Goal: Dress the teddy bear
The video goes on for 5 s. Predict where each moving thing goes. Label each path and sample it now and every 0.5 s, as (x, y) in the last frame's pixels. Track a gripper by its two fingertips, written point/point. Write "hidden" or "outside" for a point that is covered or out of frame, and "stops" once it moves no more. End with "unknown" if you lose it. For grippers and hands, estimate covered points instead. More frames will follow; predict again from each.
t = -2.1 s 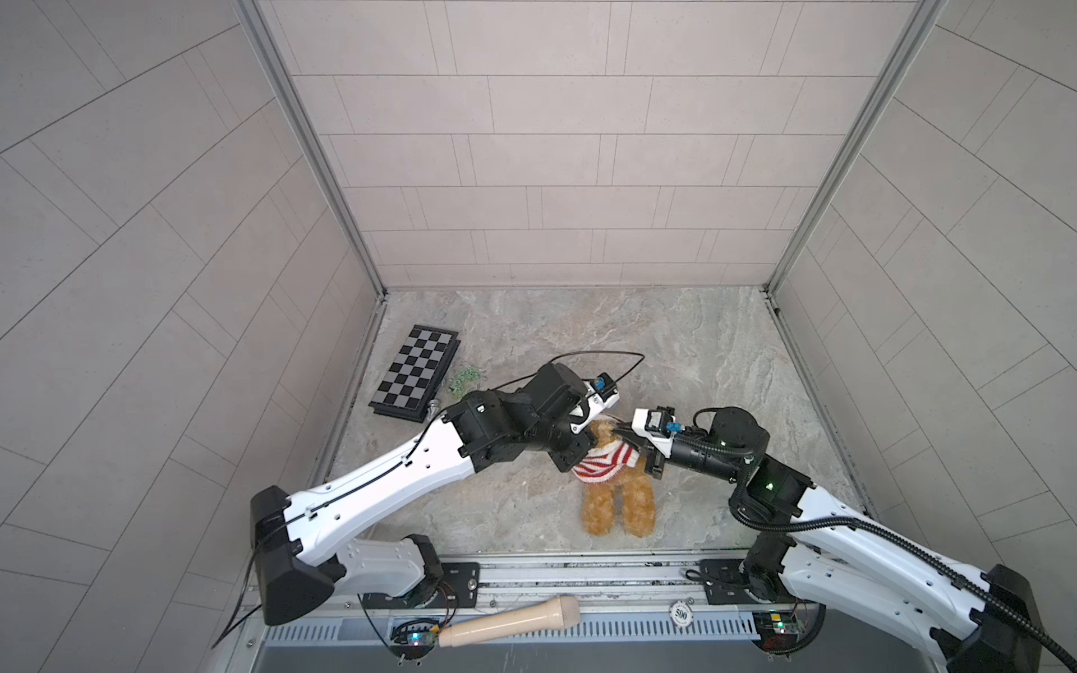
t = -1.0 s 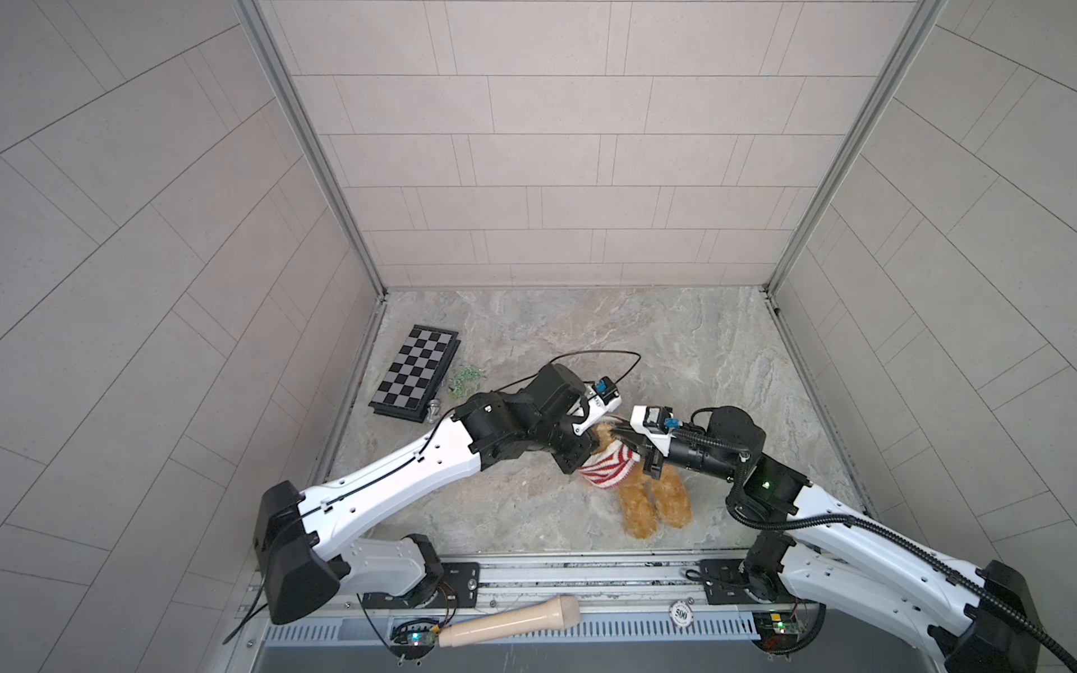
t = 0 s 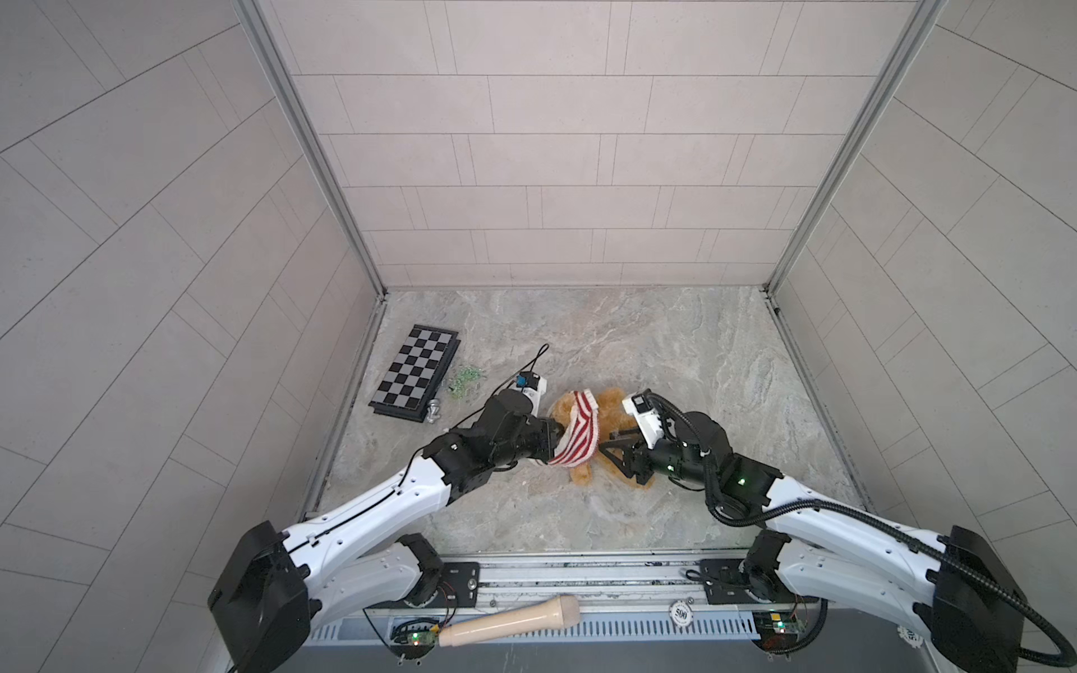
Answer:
brown teddy bear: (602, 437) (603, 437) (603, 435) (602, 432) (600, 426) (600, 411) (604, 403) (602, 395) (596, 395) (595, 410) (597, 424)
red and white striped sweater: (576, 431) (578, 432) (583, 433) (584, 434) (582, 431) (584, 417) (587, 414) (586, 408) (592, 416) (588, 424) (583, 431)
left gripper: (564, 429)/(560, 446) (565, 431)/(562, 447) (565, 433)/(561, 448) (564, 433)/(561, 444) (568, 427)/(565, 435) (573, 412)/(571, 417) (576, 412)/(574, 417) (570, 411)/(568, 416) (566, 421)/(564, 426) (573, 421)/(571, 426) (580, 417)/(578, 422)
right gripper: (606, 434)/(597, 446) (597, 435)/(594, 440) (608, 434)/(606, 439) (615, 434)/(614, 439) (614, 432)/(609, 440) (606, 451)/(592, 470) (593, 449)/(588, 455) (607, 437)/(605, 442) (625, 434)/(623, 439) (623, 440)/(620, 445) (619, 448)/(608, 462)

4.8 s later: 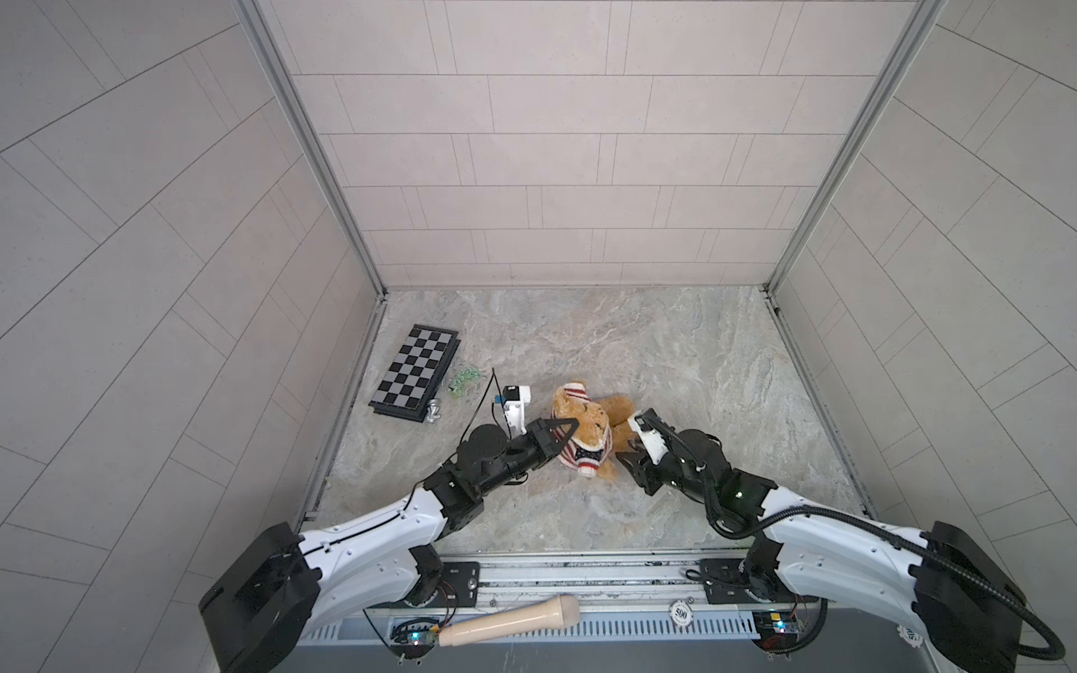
brown teddy bear: (594, 427) (599, 419) (602, 414) (598, 408) (600, 404) (605, 395) (600, 419) stops
red and white striped sweater: (582, 434) (585, 427) (586, 424) (586, 420) (587, 415) (592, 395) (585, 421) stops
right gripper: (619, 451)/(614, 456) (619, 446)/(601, 469) (608, 448)/(599, 464) (615, 453)/(611, 460) (613, 451)/(611, 458) (617, 435)/(617, 444) (631, 438)/(621, 451) (616, 439)/(602, 451) (598, 440)/(588, 448) (592, 440)/(584, 446) (596, 433)/(591, 439)

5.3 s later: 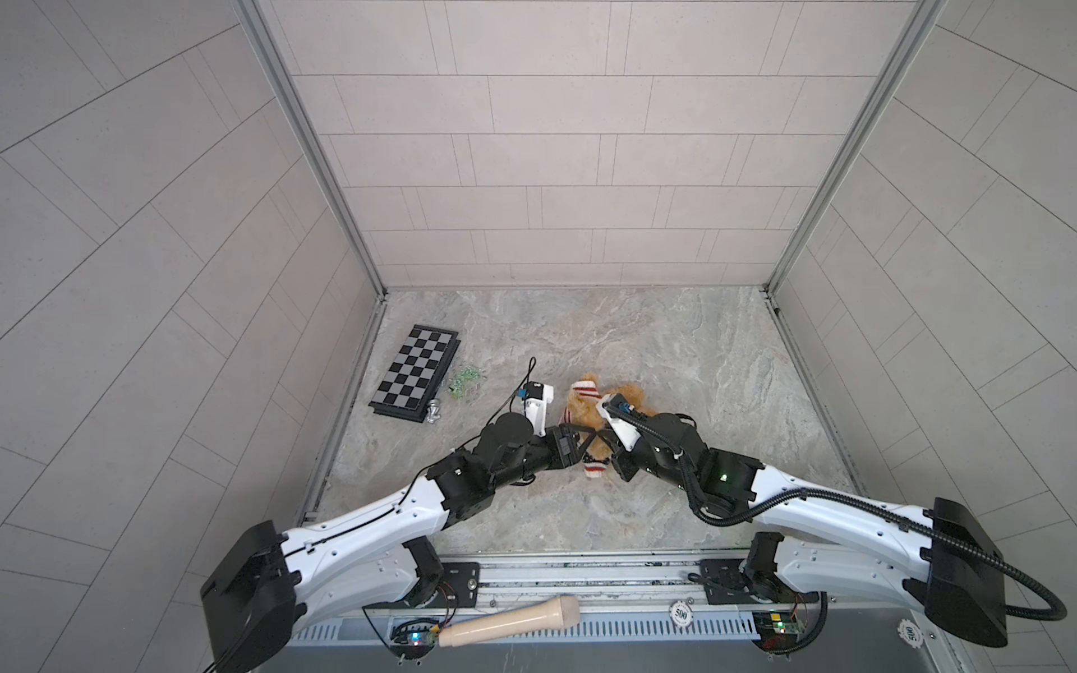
red and white striped sweater: (589, 429) (586, 435) (582, 440) (581, 448) (583, 453) (592, 445) (600, 431) (599, 424) (596, 424) (599, 427) (606, 432)
left gripper: (594, 429)/(591, 437) (579, 428)/(577, 435) (565, 428)/(563, 433) (555, 433)/(554, 438) (555, 437)/(554, 442) (561, 433)/(559, 438) (575, 423)/(573, 429) (589, 412)/(586, 420) (587, 411)/(584, 420) (574, 417)/(570, 428) (572, 422)/(569, 433)
right gripper: (599, 429)/(596, 434) (603, 426)/(599, 431) (606, 423)/(601, 428) (610, 421)/(606, 426) (612, 417)/(609, 422) (617, 410)/(612, 415) (608, 409)/(604, 414) (596, 418)/(591, 424) (591, 428)/(583, 436) (609, 427)/(597, 437) (627, 434)/(619, 441)

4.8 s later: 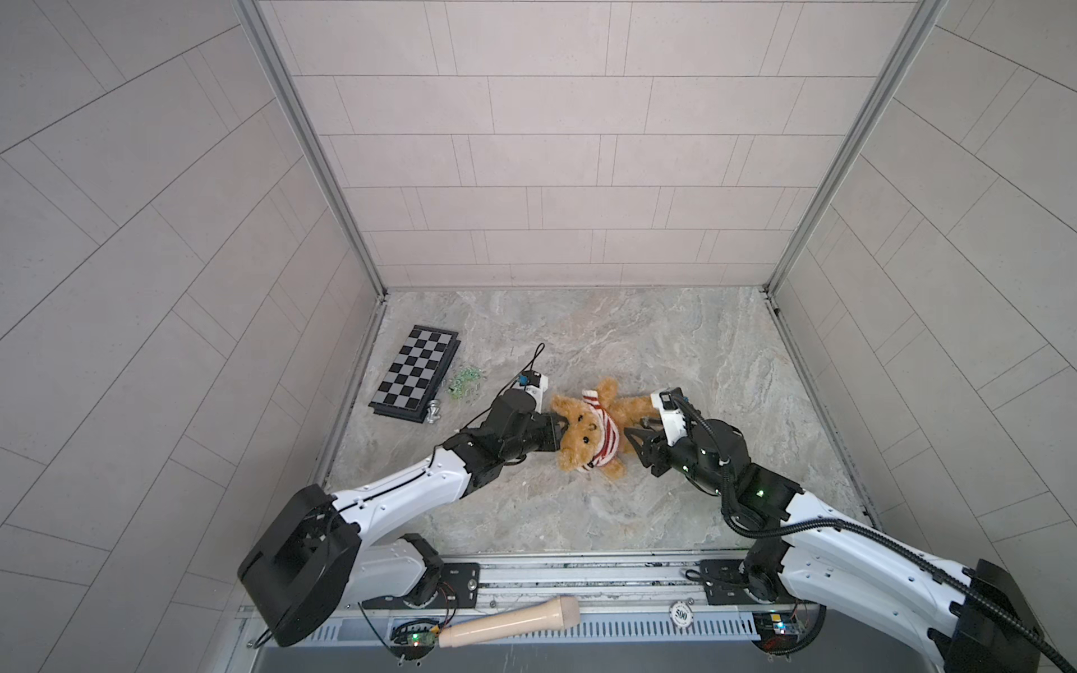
brown teddy bear: (606, 427) (612, 430) (612, 431) (612, 431) (609, 429) (604, 431) (604, 433) (605, 434) (598, 424) (589, 411) (593, 412)
left gripper: (569, 419)/(565, 431) (575, 425)/(571, 435) (576, 426)/(573, 436) (577, 426)/(574, 436) (570, 426)/(567, 436) (570, 427)/(567, 437) (577, 445)/(573, 454) (587, 475)/(584, 482) (588, 460)/(586, 467) (587, 434)/(586, 441) (593, 431)/(591, 437)
right gripper: (638, 422)/(624, 431) (619, 438)/(615, 444) (616, 435)/(613, 440) (618, 434)/(614, 439) (621, 429)/(619, 434) (627, 430)/(625, 435) (629, 431)/(627, 436) (628, 431)/(626, 436) (633, 431)/(627, 437) (639, 431)/(629, 439) (626, 434)/(621, 441)

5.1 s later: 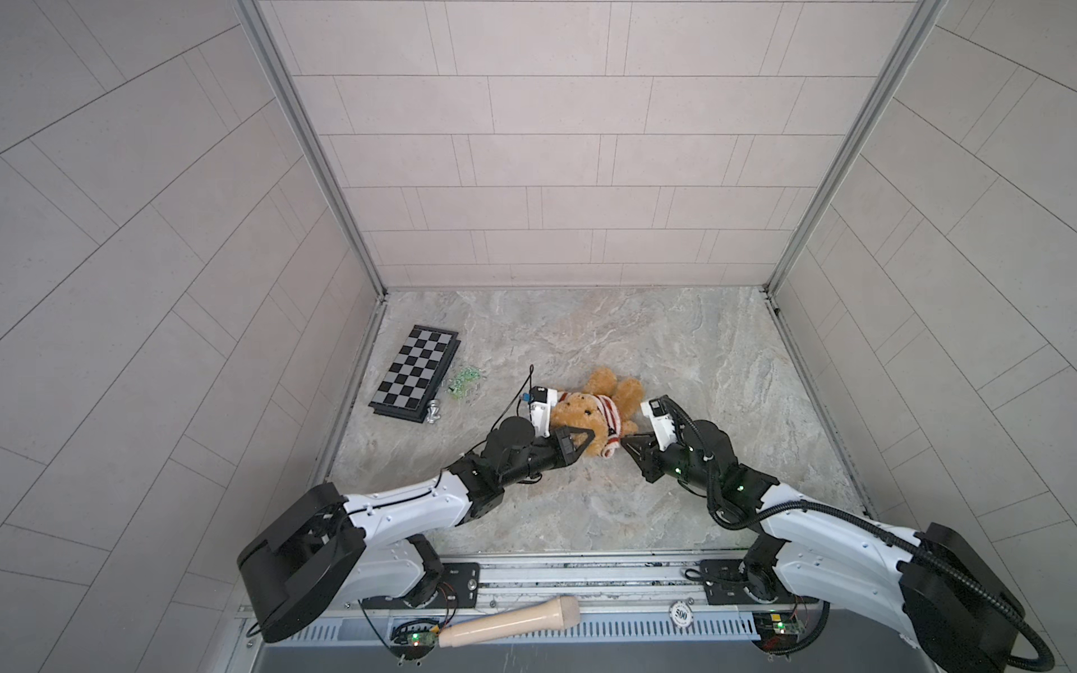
brown teddy bear: (594, 412) (596, 411) (596, 411) (595, 411) (587, 418) (584, 427) (581, 431) stops
red and white striped sweater: (609, 422) (611, 421) (611, 421) (611, 422) (611, 432) (608, 440) (600, 443) (595, 445) (587, 441) stops
left gripper: (594, 431)/(592, 437) (597, 431)/(596, 437) (599, 431)/(597, 438) (597, 432)/(595, 439) (583, 432)/(582, 439) (579, 442)/(577, 449) (567, 456)/(563, 465) (563, 458)/(560, 468) (551, 460)/(548, 472) (554, 451)/(551, 461) (549, 417)/(546, 426)

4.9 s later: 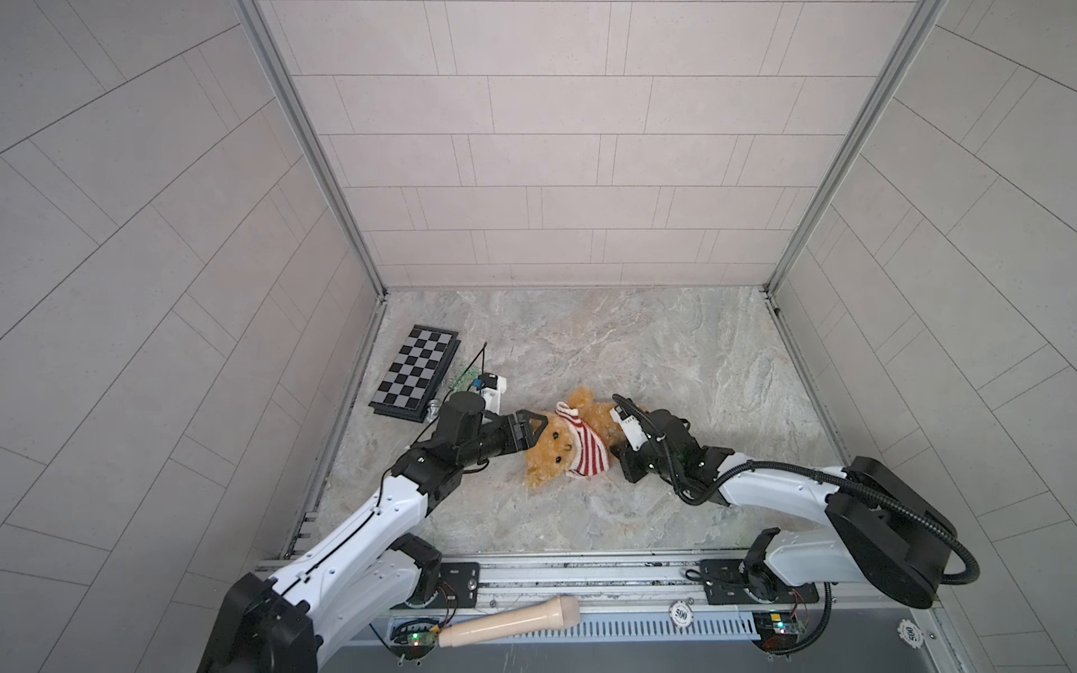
brown teddy bear: (577, 437) (584, 437) (590, 439) (597, 441) (601, 442) (601, 442) (607, 447) (616, 461) stops
red and white striped sweater: (584, 444) (591, 442) (594, 441) (597, 440) (598, 439) (597, 439) (606, 443) (615, 454) (623, 452) (621, 458) (614, 458)
left gripper: (549, 417)/(545, 426) (554, 419)/(550, 427) (561, 421)/(555, 430) (568, 423)/(561, 433) (572, 424)/(564, 434) (572, 424)/(564, 434) (575, 428)/(566, 438) (575, 443)/(567, 455) stops
right gripper: (612, 444)/(609, 449) (616, 446)/(612, 453) (614, 441)/(610, 449) (612, 436)/(607, 445) (608, 432)/(602, 444) (607, 432)/(603, 443) (618, 427)/(615, 433) (632, 426)/(629, 431) (652, 427)/(649, 432) (653, 434)/(649, 439) (641, 432)/(634, 439)

